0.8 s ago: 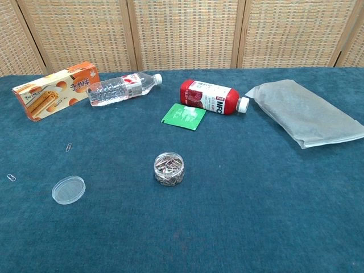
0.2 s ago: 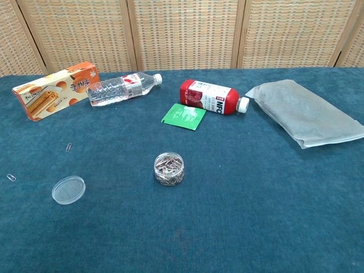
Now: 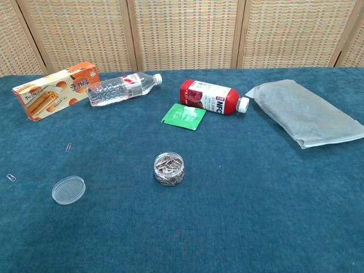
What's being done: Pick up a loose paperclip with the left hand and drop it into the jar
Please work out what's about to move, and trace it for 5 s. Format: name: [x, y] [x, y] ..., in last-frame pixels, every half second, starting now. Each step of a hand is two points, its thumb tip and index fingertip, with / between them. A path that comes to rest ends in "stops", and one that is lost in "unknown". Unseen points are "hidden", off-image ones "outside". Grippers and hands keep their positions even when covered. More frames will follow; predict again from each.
silver paperclip: [11, 177] [11, 177] [11, 177] [11, 177] [9, 179] [8, 180] [8, 182] [7, 183] [8, 170] [69, 136] [142, 142]
five-fingered robot hand: outside outside [0, 178]/[13, 169] [0, 184]/[13, 175] [1, 185]/[10, 177] [3, 184]/[10, 179] [5, 183]/[9, 180] [6, 183]/[8, 181] [7, 170]/[8, 169] [66, 136]/[69, 135] [139, 141]/[140, 139]

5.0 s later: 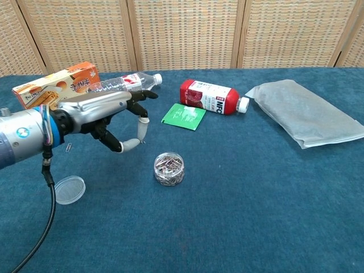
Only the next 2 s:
silver paperclip: [142, 142] [162, 158] [164, 161] [166, 164] [166, 164]
five-fingered robot hand: [139, 141]/[140, 139] [159, 158]/[162, 156] [140, 147]/[157, 110] [125, 138]/[153, 73] outside

